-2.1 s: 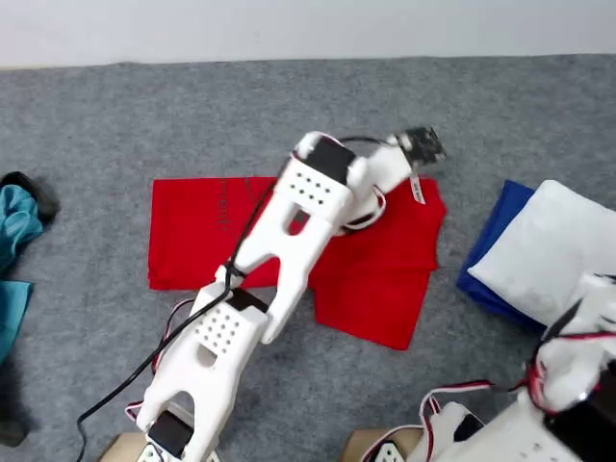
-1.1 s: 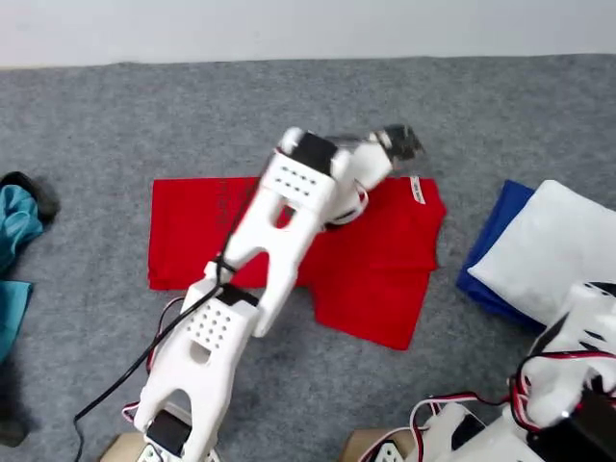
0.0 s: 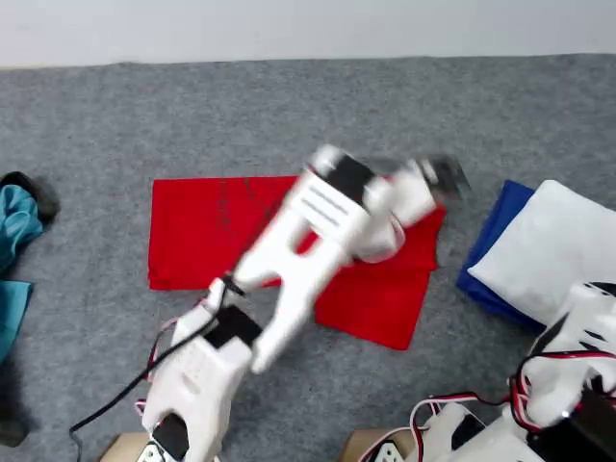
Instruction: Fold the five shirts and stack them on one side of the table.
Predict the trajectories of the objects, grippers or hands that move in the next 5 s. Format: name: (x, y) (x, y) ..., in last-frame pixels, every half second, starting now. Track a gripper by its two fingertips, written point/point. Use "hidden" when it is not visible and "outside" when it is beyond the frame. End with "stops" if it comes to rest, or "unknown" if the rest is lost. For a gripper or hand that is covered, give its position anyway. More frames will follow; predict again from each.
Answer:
red shirt: (310, 244) (310, 244) (310, 244) (303, 238) (297, 232) stops
left gripper: (361, 244)/(351, 234) (366, 345)/(360, 314) (364, 336)/(361, 326) (361, 293)/(357, 284) (359, 249)/(352, 241) (344, 229)/(336, 222) (339, 218)/(331, 210) (310, 214)/(298, 207) (258, 212)/(240, 206) (206, 210)/(181, 205) (184, 230)/(153, 222)

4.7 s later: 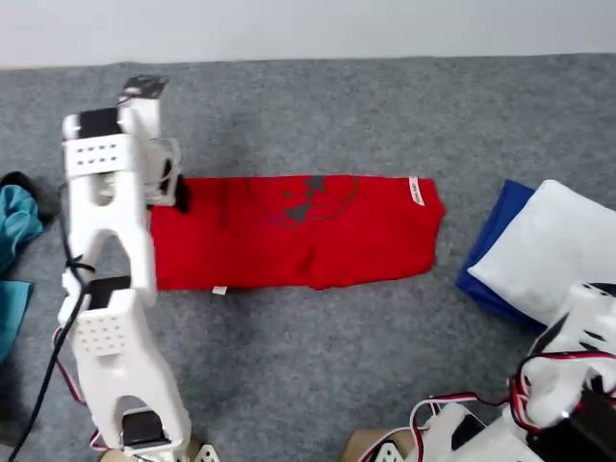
red shirt: (295, 231) (295, 231) (293, 231) (269, 230) (250, 227) (296, 229) (317, 230) (321, 229) (323, 228) stops
left gripper: (185, 209)/(158, 204) (184, 244)/(150, 234) (180, 246)/(164, 241) (151, 238)/(141, 236) (143, 209)/(134, 208) (266, 211)/(258, 207) (329, 213)/(321, 207) (348, 218)/(340, 210) (363, 231)/(355, 223) (376, 249)/(368, 240) (388, 267)/(382, 257)
right gripper: (577, 287)/(595, 289) (576, 288)/(593, 290) (574, 288)/(591, 290) (571, 290)/(588, 291) (571, 290)/(588, 291) (571, 290)/(588, 291) (571, 290)/(588, 291) (571, 290)/(588, 291) (566, 294)/(584, 295) (559, 301)/(577, 302) (552, 308)/(569, 309)

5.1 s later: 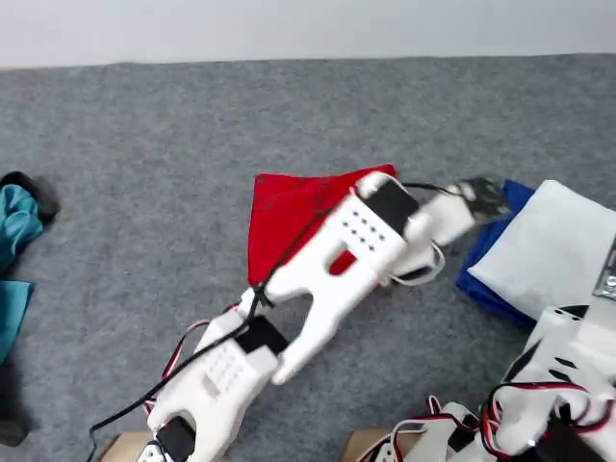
left gripper: (391, 270)/(385, 260) (333, 219)/(324, 212) (357, 283)/(350, 274) (334, 216)/(325, 208) (355, 232)/(347, 224) (346, 221)/(337, 213) (276, 220)/(266, 215) (179, 237)/(167, 236) (81, 254)/(68, 258) (64, 261)/(50, 264) (66, 264)/(53, 268)
right gripper: (551, 310)/(568, 311) (551, 310)/(568, 311) (551, 310)/(568, 311) (551, 310)/(568, 311) (549, 310)/(566, 311) (547, 309)/(565, 310) (509, 290)/(525, 290) (447, 258)/(460, 256) (384, 226)/(395, 222) (374, 222)/(384, 218) (376, 224)/(387, 220)

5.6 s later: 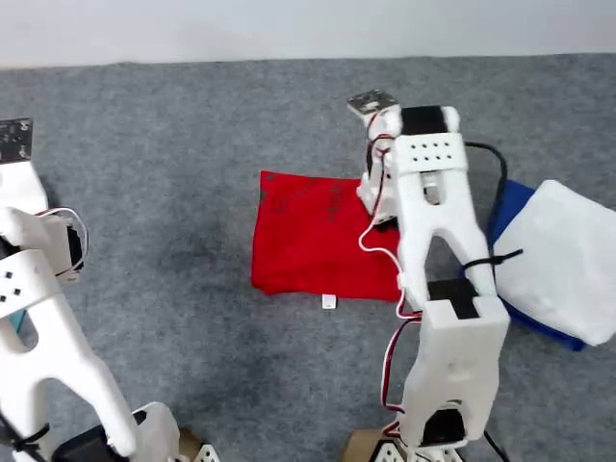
red shirt: (330, 237) (330, 237) (330, 237) (330, 237) (330, 237) (330, 236) (330, 235) (338, 211) (345, 193) stops
left gripper: (69, 269)/(56, 271) (69, 269)/(56, 271) (69, 269)/(56, 271) (69, 269)/(56, 271) (75, 274)/(62, 277) (79, 277)/(65, 280) stops
right gripper: (379, 227)/(390, 223) (391, 236)/(402, 233) (403, 245)/(413, 242) (413, 243)/(423, 240) (376, 245)/(387, 241) (359, 248)/(370, 245) (359, 244)/(371, 241) (378, 212)/(389, 207) (389, 185)/(404, 181) (373, 174)/(400, 187) (344, 173)/(385, 200)

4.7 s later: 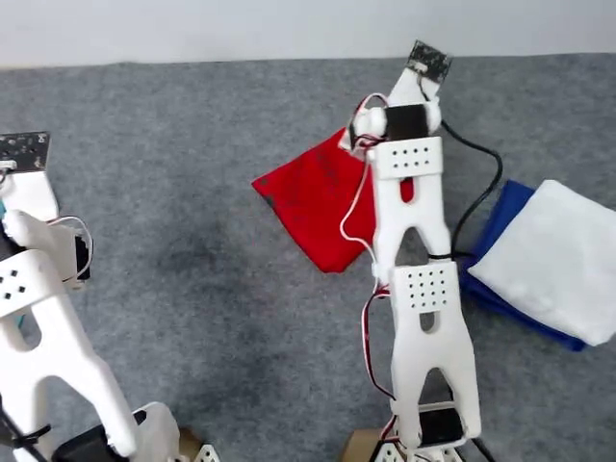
red shirt: (345, 193) (345, 193) (345, 191) (350, 183) (391, 165) (453, 178) (519, 203) (535, 226) (532, 227) (543, 238) (547, 244)
right gripper: (366, 170)/(398, 190) (341, 181)/(380, 205) (342, 193)/(369, 207) (363, 186)/(374, 193) (405, 162)/(415, 167) (471, 172)/(482, 177) (537, 193)/(549, 198) (557, 207)/(568, 212) (554, 211)/(567, 217) (573, 231)/(586, 237) (574, 229)/(587, 236)

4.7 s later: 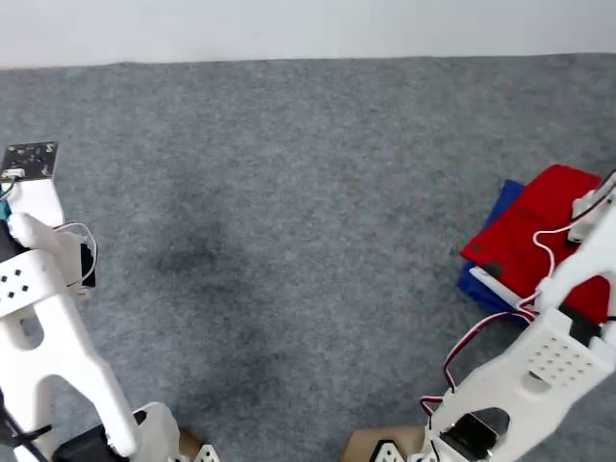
left gripper: (85, 284)/(71, 287) (85, 284)/(71, 287) (85, 284)/(71, 287) (85, 284)/(71, 287) (85, 284)/(71, 287) (84, 283)/(70, 286) (51, 300)/(39, 305) (10, 325)/(1, 332) outside outside (191, 199)/(189, 179)
right gripper: (582, 241)/(596, 247) (568, 221)/(580, 228) (510, 246)/(523, 252) (556, 256)/(568, 262) (593, 238)/(605, 244) (573, 231)/(585, 237) (531, 277)/(543, 283) (519, 316)/(531, 322) (520, 320)/(532, 326) (524, 321)/(535, 327) (532, 317)/(543, 322)

